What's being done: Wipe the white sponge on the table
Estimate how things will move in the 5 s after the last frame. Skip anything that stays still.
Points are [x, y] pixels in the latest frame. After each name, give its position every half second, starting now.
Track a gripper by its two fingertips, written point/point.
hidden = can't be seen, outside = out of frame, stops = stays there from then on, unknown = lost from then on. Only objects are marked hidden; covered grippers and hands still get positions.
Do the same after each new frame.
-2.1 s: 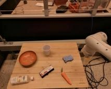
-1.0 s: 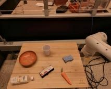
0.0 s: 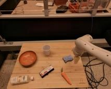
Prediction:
blue sponge: [68, 59] [68, 59] [68, 59] [68, 59] [68, 59] [68, 59] [68, 59] [68, 59] [68, 59] [67, 59] [66, 60]
robot's right gripper: [75, 63]/[72, 52] [72, 63]/[69, 53] [73, 63]/[69, 53] [73, 63]/[70, 54] [73, 63]/[70, 54] [72, 62]/[70, 56] [73, 62]/[70, 55] [72, 61]/[71, 56] [72, 59]/[72, 58] [70, 59]/[70, 58] [70, 59]/[70, 59]

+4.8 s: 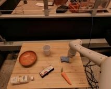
robot's right gripper: [69, 59]/[69, 58] [70, 60]/[69, 59] [70, 60]/[70, 60] [71, 61]/[71, 60] [71, 60]/[71, 60] [70, 60]/[70, 59] [69, 59]/[69, 59] stops

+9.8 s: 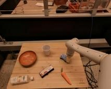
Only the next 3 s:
blue sponge: [65, 58] [65, 59] [64, 59] [65, 59] [66, 60] stops
robot's right gripper: [69, 59]/[69, 58] [69, 59]/[69, 59] [68, 59]/[68, 59] [69, 60]/[69, 60] [70, 61]/[71, 61] [71, 62]/[71, 61] [71, 62]/[71, 61]

